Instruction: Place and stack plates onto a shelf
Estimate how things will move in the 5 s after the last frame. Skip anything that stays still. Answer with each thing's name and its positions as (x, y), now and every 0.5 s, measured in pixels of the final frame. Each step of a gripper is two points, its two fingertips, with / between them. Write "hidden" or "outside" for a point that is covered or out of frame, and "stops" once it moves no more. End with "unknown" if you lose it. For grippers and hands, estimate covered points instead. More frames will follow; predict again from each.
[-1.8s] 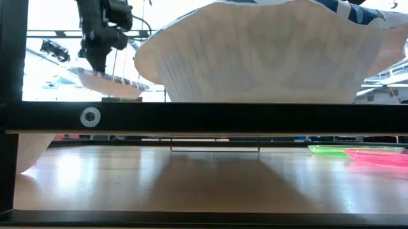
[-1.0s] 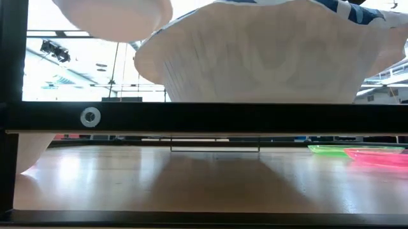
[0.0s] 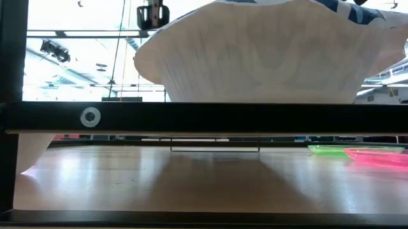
blue-patterned paper bowl: hidden (245, 5) (243, 8) (241, 13) (241, 14) (241, 57) (246, 57) (248, 55) (249, 37) (255, 13) (264, 14)
blue-patterned paper bowl: (269, 53) (269, 53) (269, 53) (269, 53) (269, 53) (271, 52) (281, 48) stops
robot's left gripper: outside (197, 42)/(197, 41) (199, 53)/(199, 52) (195, 49)/(195, 48) (195, 51)/(196, 48) (193, 53)/(198, 43) (199, 49)/(206, 32) (188, 59)/(195, 44) (189, 50)/(190, 49) (195, 35)/(195, 34) (198, 34)/(199, 32)
robot's right gripper: outside/(269, 24) outside/(281, 21) (294, 1)/(282, 24) stops

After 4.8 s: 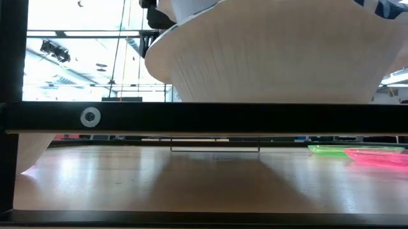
blue-patterned paper bowl: (265, 10) (264, 21) (264, 33) (271, 45) stops
robot's left gripper: (198, 33)/(198, 32) (198, 29)/(201, 18) (183, 53)/(188, 26) (161, 62)/(164, 43) (104, 59)/(99, 47) (55, 93)/(43, 81) (34, 118)/(16, 107) (30, 137)/(9, 126) (38, 135)/(22, 126) (32, 133)/(26, 130) (13, 130)/(12, 129)
robot's right gripper: (293, 1)/(282, 24) (293, 1)/(282, 24) (293, 1)/(282, 24) (295, 4)/(284, 26) (294, 14)/(284, 34) stops

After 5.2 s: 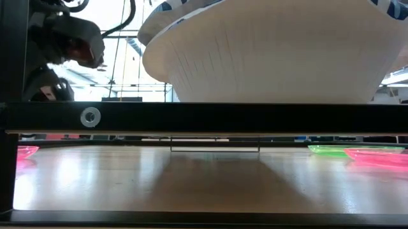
blue-patterned paper bowl: hidden (16, 22) (57, 1) (128, 1) (199, 0) (216, 4) (218, 9) (220, 13) (220, 14) (220, 16) (235, 24)
robot's left gripper: (8, 118)/(7, 117) (20, 46)/(19, 44) (77, 20)/(77, 19) (141, 11)/(141, 10) (166, 24)/(167, 23) (177, 48)/(178, 46) (176, 52)/(176, 50) (179, 57)/(180, 56) (178, 57)/(180, 54) (182, 53)/(183, 49) (183, 55)/(187, 40)

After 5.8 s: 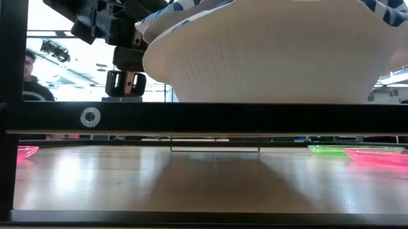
blue-patterned paper bowl: (274, 45) (263, 49) (258, 50) stops
blue-patterned paper bowl: (278, 51) (265, 55) (260, 56) stops
robot's left gripper: (172, 62)/(178, 39) (182, 71)/(188, 51) (170, 71)/(176, 49) (171, 72)/(176, 51) (158, 58)/(160, 38) (97, 92)/(97, 81) (81, 104)/(81, 95) (84, 104)/(83, 96) (87, 105)/(86, 97) stops
robot's right gripper: (293, 16)/(283, 35) (293, 16)/(283, 35) (293, 16)/(283, 35) (291, 19)/(282, 37) (290, 31)/(283, 47) (289, 31)/(283, 47) (299, 71)/(298, 79) (306, 89)/(303, 91) (308, 107)/(305, 109) (316, 128)/(311, 130) (323, 141)/(318, 143)

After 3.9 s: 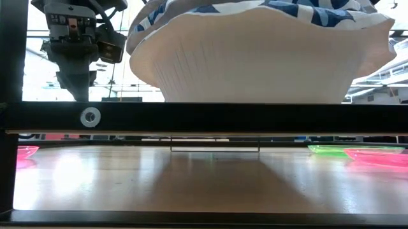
green plastic plate: (356, 151) (356, 151) (356, 151) (356, 151) (358, 151) (356, 150) (353, 148) (354, 148) (341, 144) (332, 124) (323, 103)
robot's right gripper: (307, 102)/(305, 105) (314, 125)/(310, 127) (322, 139)/(317, 141) (331, 147)/(325, 149) (331, 147)/(327, 148) (329, 147)/(328, 147) (329, 147)/(329, 147) (331, 147)/(331, 147) (324, 132)/(324, 132) (303, 111)/(303, 111) (306, 87)/(306, 87)

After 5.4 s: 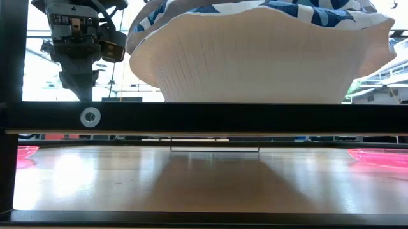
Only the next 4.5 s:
robot's left gripper: (91, 104)/(91, 97) (95, 102)/(95, 94) (97, 101)/(98, 93) stops
robot's right gripper: (308, 77)/(308, 77) (307, 69)/(307, 69) (283, 67)/(283, 67) (251, 65)/(251, 65) (240, 72)/(240, 72) (234, 84)/(234, 84) (235, 97)/(235, 97) (231, 94)/(231, 95) (230, 94)/(232, 95) (229, 92)/(233, 97)

